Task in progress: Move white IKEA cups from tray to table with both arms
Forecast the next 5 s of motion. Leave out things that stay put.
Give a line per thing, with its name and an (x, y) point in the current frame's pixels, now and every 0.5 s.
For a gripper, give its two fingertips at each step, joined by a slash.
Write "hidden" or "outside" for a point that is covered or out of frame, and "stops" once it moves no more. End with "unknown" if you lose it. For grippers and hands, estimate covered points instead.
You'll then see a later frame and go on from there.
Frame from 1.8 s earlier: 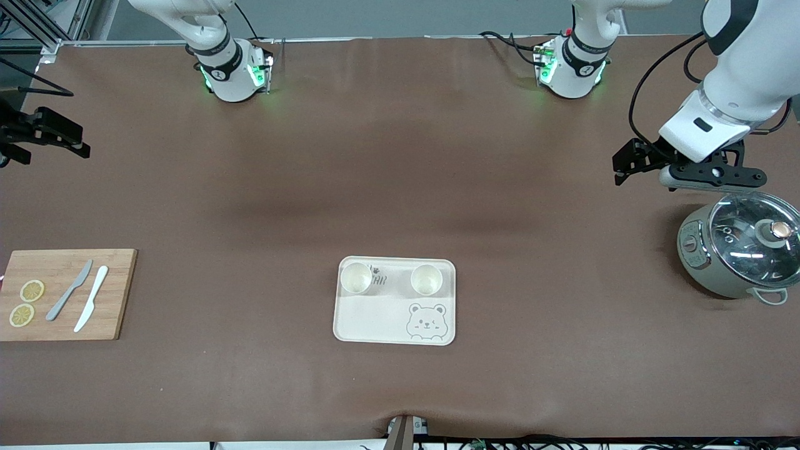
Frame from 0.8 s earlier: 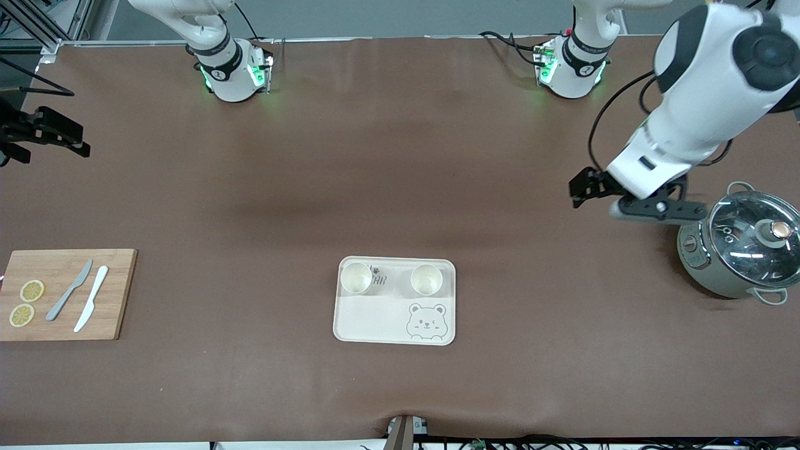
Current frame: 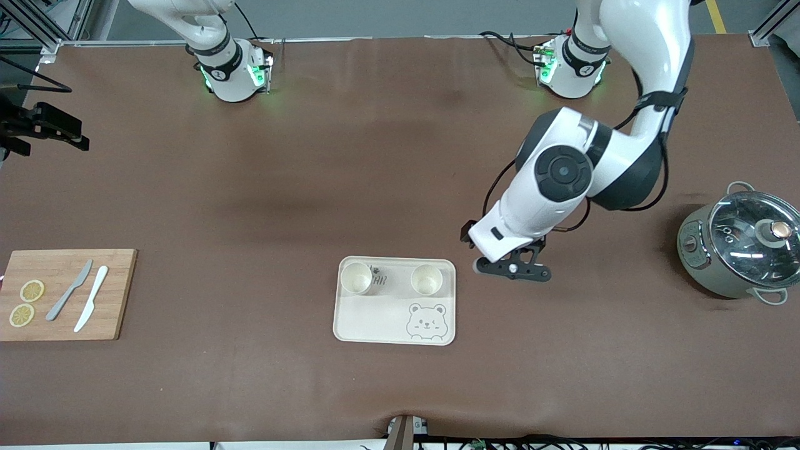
robot's left gripper: (473, 243)/(515, 250) (447, 264)/(486, 270) (435, 276)/(472, 282) (428, 284)/(464, 291) (420, 285)/(454, 292) (417, 286)/(451, 292) (422, 289)/(456, 295) (431, 293)/(448, 296) (434, 293)/(437, 294) (435, 295)/(438, 295) (441, 288)/(444, 288)

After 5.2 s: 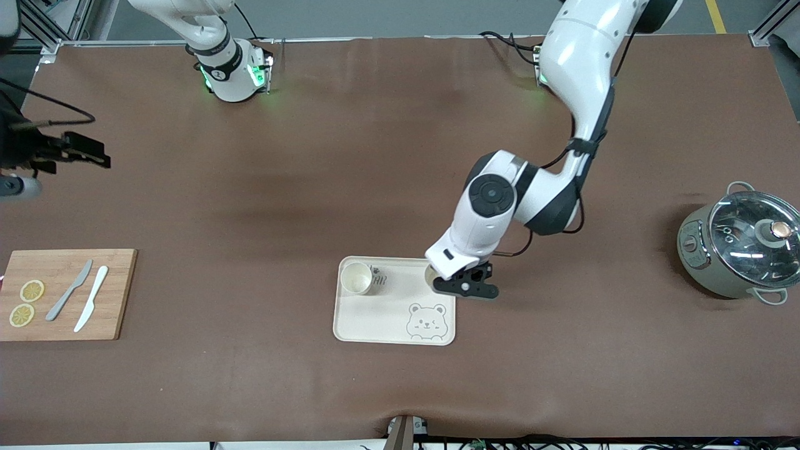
white cup: (439, 275) (473, 256) (499, 245) (525, 229) (540, 223) (548, 220) (556, 217) stops
robot's left gripper: (452, 281)/(455, 281) (486, 260)/(490, 260) (513, 249)/(517, 250) (542, 233)/(545, 233) (553, 229)/(556, 229) (561, 225)/(564, 226) (572, 223)/(575, 223) (578, 219)/(581, 220) (576, 219)/(579, 220) (573, 225)/(575, 226) (572, 225)/(575, 226)
robot's right gripper: (57, 168)/(107, 162) (79, 193)/(125, 188) (123, 205)/(164, 198) (161, 218)/(201, 215) (198, 231)/(238, 236) (239, 241)/(276, 252) (267, 249)/(301, 263) (301, 254)/(330, 272) (320, 252)/(348, 272) (332, 257)/(357, 276) (336, 263)/(354, 276)

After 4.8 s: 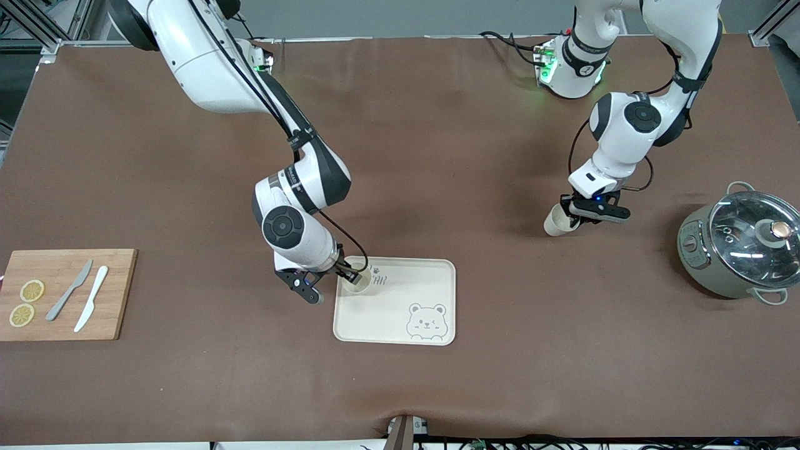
white cup: (358, 278) (357, 278) (357, 278) (355, 277) (352, 275) (336, 269) (298, 267) (259, 263) (219, 256) (193, 250) (187, 249)
robot's left gripper: (573, 225)/(575, 226) (569, 225)/(579, 227) (565, 226)/(587, 231) (573, 215)/(600, 221) (576, 202)/(614, 209) (576, 200)/(616, 208) (584, 191)/(625, 198) (582, 191)/(626, 199) (589, 180)/(634, 188) stops
robot's right gripper: (333, 260)/(354, 276) (340, 266)/(354, 277) (346, 271)/(350, 274) (347, 272)/(348, 272) (344, 270)/(344, 270) (328, 260)/(329, 261) (289, 264)/(290, 264) (250, 262)/(251, 262) (203, 257)/(205, 257) (175, 254)/(176, 254) (171, 253)/(172, 253)

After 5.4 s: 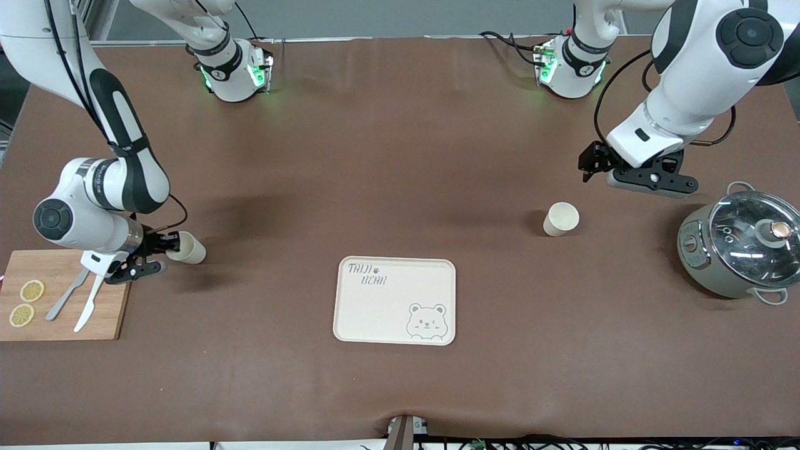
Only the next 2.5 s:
robot's right gripper: (168, 250)/(176, 248) (142, 248)/(174, 239) (112, 254)/(150, 241) (64, 264)/(111, 250) (33, 241)/(86, 225) (35, 205)/(88, 188)

